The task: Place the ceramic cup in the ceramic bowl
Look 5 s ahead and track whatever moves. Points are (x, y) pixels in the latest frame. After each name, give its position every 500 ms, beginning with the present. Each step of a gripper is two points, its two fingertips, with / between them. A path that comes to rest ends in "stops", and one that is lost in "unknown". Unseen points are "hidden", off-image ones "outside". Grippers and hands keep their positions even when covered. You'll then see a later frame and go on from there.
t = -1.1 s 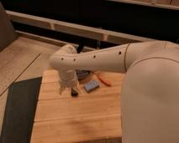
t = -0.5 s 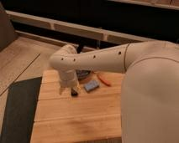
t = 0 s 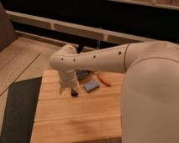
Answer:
robot's right gripper: (62, 95)/(79, 92) (62, 95)/(79, 92) (62, 94)/(79, 92) (68, 72)/(85, 70) (70, 70)/(87, 69) (91, 57)/(107, 59) (97, 54)/(111, 58) (98, 54)/(113, 56) (99, 51)/(114, 53) (94, 55)/(107, 58) (95, 58)/(108, 62)

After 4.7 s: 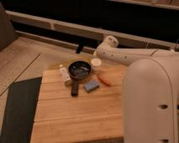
white ceramic cup: (96, 65) (96, 65) (96, 65) (96, 65) (93, 61) (89, 56) (85, 50) (81, 61) (80, 66) (80, 69) (80, 68)
robot's right gripper: (93, 56)/(106, 60) (96, 58)/(108, 63) (95, 61)/(107, 65) (96, 66)/(105, 68) (102, 61)/(103, 61) (99, 47)/(100, 48) (88, 53)/(89, 53) (85, 62)/(86, 62) (84, 68)/(85, 69) (83, 68)/(84, 68) (78, 67)/(89, 68)

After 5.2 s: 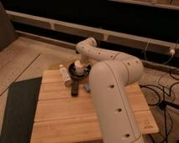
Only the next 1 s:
robot's right gripper: (76, 65)/(90, 66) (76, 65)/(91, 66) (76, 55)/(91, 57)

